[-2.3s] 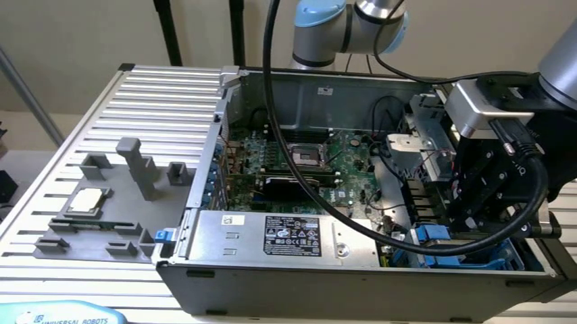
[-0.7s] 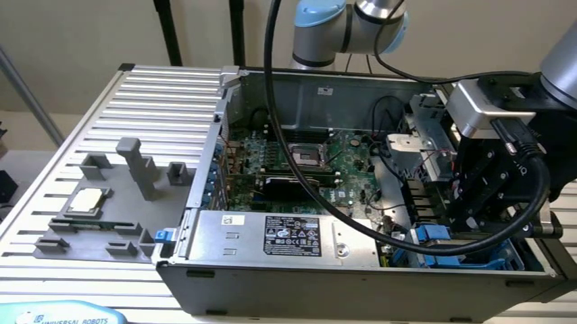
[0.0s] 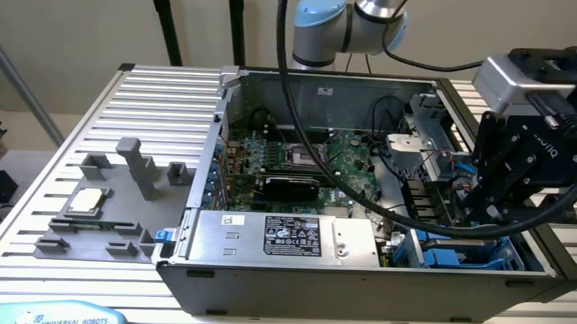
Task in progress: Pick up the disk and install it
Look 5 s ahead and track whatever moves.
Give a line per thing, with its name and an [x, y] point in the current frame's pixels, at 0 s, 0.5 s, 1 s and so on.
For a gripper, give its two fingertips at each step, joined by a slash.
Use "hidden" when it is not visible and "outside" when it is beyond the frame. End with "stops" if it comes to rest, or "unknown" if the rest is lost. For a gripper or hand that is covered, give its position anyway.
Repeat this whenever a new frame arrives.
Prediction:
gripper: [473, 205]/[480, 217] [495, 198]/[502, 210] [515, 196]/[523, 208] [516, 199]/[524, 210] [510, 201]/[517, 212] [501, 204]/[508, 215] [491, 207]/[498, 218] [483, 204]/[489, 215] [478, 201]/[485, 212] [469, 194]/[484, 218] [466, 196]/[481, 221]

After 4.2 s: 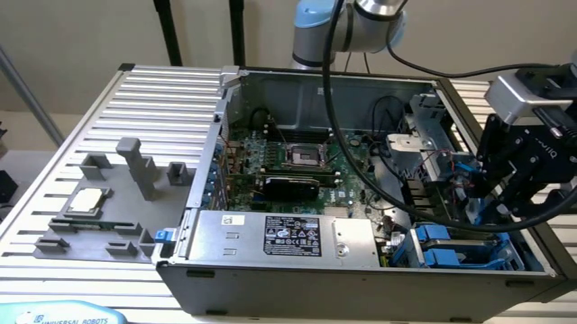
gripper: [475, 196]/[486, 216] [466, 194]/[480, 218] [469, 201]/[484, 226] [476, 213]/[492, 240] [482, 216]/[498, 243] [488, 213]/[504, 240] [486, 214]/[502, 241] [486, 213]/[502, 240] [485, 212]/[502, 239] [487, 215]/[500, 235] [489, 218]/[497, 231]

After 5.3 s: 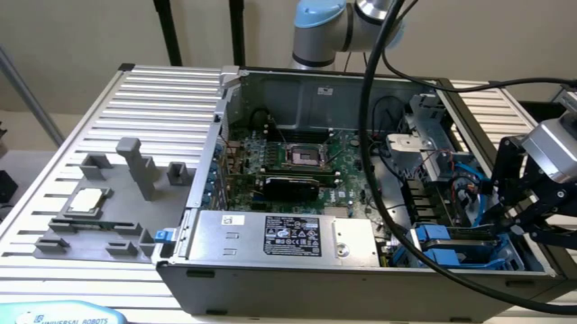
gripper: [489, 218]/[497, 230] [491, 221]/[494, 226] [483, 221]/[486, 226] [471, 220]/[474, 225] stops

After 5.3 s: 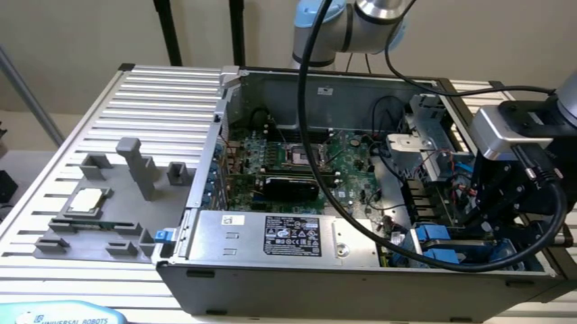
gripper: [471, 225]/[473, 230] [471, 225]/[473, 230] [471, 226]/[473, 230] [470, 227]/[472, 231] [469, 228]/[472, 233] [469, 228]/[472, 234] [472, 221]/[477, 231] [463, 219]/[468, 230] [454, 220]/[458, 230] stops

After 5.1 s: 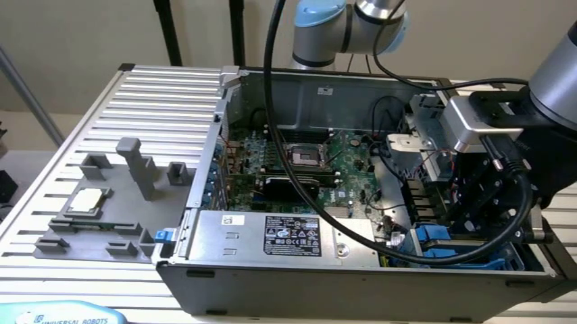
gripper: [454, 220]/[458, 230] [454, 218]/[459, 229] [461, 204]/[466, 215] [465, 183]/[470, 193] [464, 171]/[469, 181] [468, 167]/[473, 176] [472, 166]/[478, 175] [474, 168]/[479, 177] [475, 172]/[480, 180] [478, 177]/[484, 185] [483, 182]/[489, 191]

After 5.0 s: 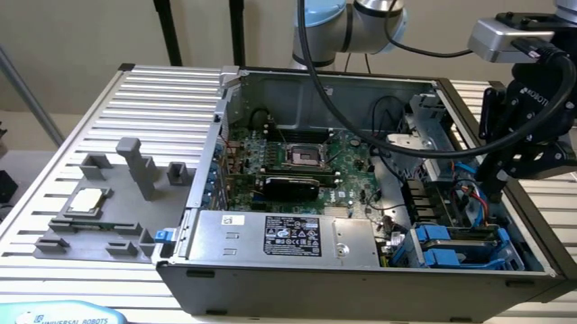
gripper: [483, 182]/[489, 191] [486, 186]/[492, 194] [493, 191]/[500, 200] [499, 200]/[507, 209] [501, 202]/[508, 212] [501, 203]/[508, 212] [503, 206]/[506, 210] [499, 207]/[502, 212] [490, 208]/[493, 212] [480, 208]/[483, 212] [476, 208]/[479, 213]

